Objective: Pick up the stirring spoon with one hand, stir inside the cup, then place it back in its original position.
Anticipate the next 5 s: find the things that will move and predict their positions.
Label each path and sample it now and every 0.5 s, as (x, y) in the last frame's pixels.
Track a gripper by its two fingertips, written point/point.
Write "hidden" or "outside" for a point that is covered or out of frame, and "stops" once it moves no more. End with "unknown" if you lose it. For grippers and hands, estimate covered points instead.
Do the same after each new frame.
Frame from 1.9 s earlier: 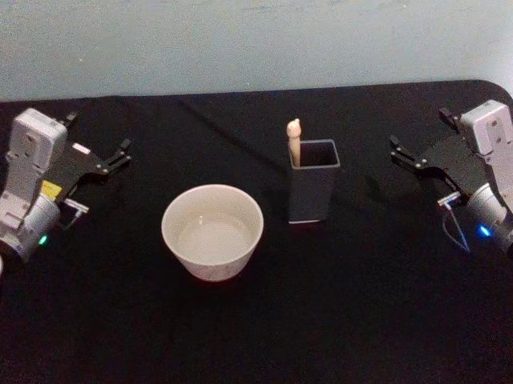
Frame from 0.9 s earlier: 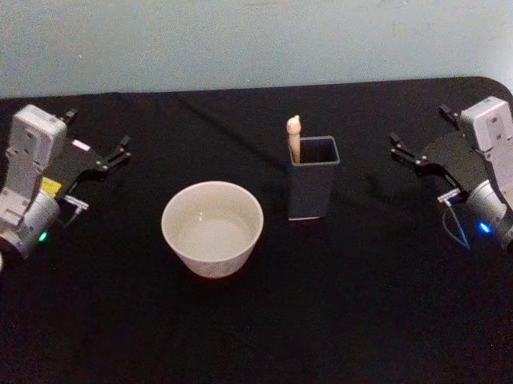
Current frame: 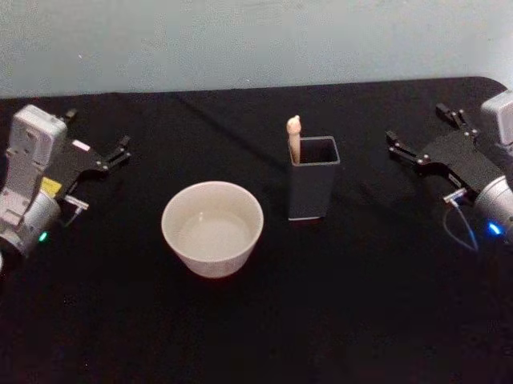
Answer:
metal spoon with beige handle: (295, 161) (295, 161) (295, 161) (295, 161) (295, 161) (295, 161) (295, 161) (295, 161) (295, 161) (297, 158) (307, 133)
robot's right gripper: (391, 133)/(438, 107) (360, 142)/(403, 115) (308, 166)/(345, 134) (284, 151)/(321, 120) (276, 145)/(313, 116) (270, 145)/(307, 115) (269, 146)/(306, 116) (275, 141)/(299, 121) (285, 134)/(292, 129) (288, 131)/(295, 126) (302, 103)/(309, 97)

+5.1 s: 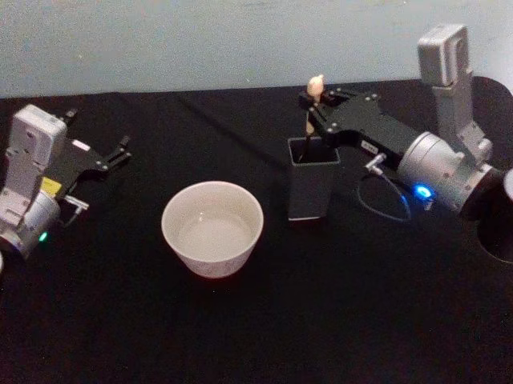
metal spoon with beige handle: (309, 128) (310, 104) (294, 101) (259, 137) (236, 170) (224, 182) (216, 184) (214, 189) (214, 193) (214, 200) (216, 200)
robot's right gripper: (305, 94)/(313, 89) (319, 54)/(328, 48) (292, 58)/(300, 52) (251, 99)/(258, 92) (228, 137)/(235, 129) (214, 147)/(221, 139) (207, 151)/(214, 143) (205, 161)/(211, 154) (206, 166)/(212, 159) (205, 173)/(211, 165) (206, 173)/(212, 165)

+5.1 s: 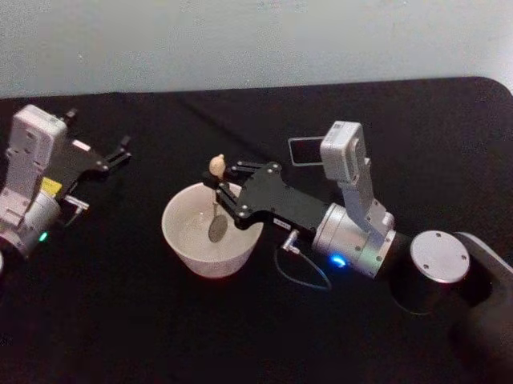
metal spoon with beige handle: (216, 199) (227, 201) (226, 218) (215, 222) (212, 212) (222, 200) (230, 204) (225, 216) (215, 214) (217, 204) (226, 195)
robot's right gripper: (207, 172)/(214, 165) (218, 174)/(224, 166) (218, 188)/(224, 180) (206, 197)/(212, 188) (201, 183)/(207, 175) (213, 170)/(219, 163) (223, 175)/(230, 168) (218, 194)/(224, 186) (202, 192)/(208, 184) (208, 168)/(214, 160) (216, 165)/(223, 157)

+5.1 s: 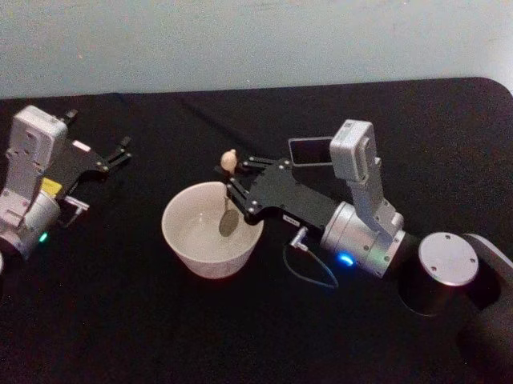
metal spoon with beige handle: (228, 194) (222, 208) (215, 218) (207, 209) (215, 192) (221, 190) (219, 184) (219, 172) (232, 148) (255, 118) (276, 97)
robot's right gripper: (219, 166)/(226, 159) (221, 182)/(228, 174) (206, 191)/(212, 182) (194, 181)/(200, 173) (206, 161)/(213, 153) (212, 161)/(218, 153) (211, 159)/(217, 152) (212, 146)/(219, 138) (214, 128)/(221, 120) (236, 94)/(243, 86) (281, 58)/(289, 51)

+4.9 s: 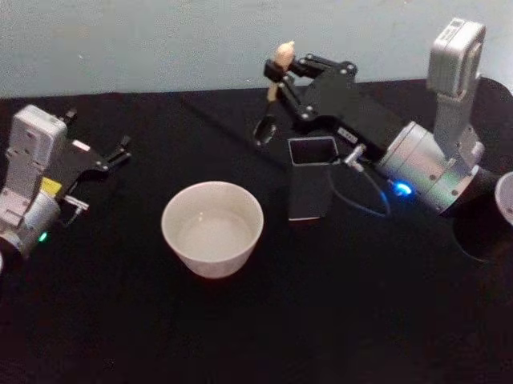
metal spoon with beige handle: (273, 94) (288, 110) (304, 126) (310, 146) (308, 167) (307, 172) (306, 168) (301, 163) stops
robot's right gripper: (272, 61)/(280, 53) (308, 64)/(317, 57) (314, 81)/(322, 74) (309, 113)/(317, 107) (305, 137)/(313, 131) (305, 142)/(313, 137) (302, 143)/(314, 134) (290, 149)/(323, 125) (288, 150)/(329, 120) (348, 99)/(399, 77) (354, 146)/(401, 128)

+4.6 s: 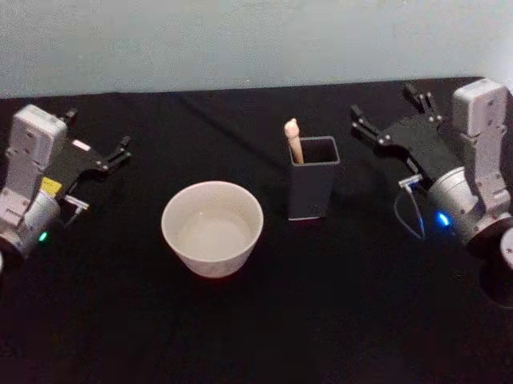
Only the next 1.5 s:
robot's right gripper: (356, 107)/(406, 86) (352, 150)/(398, 132) stops

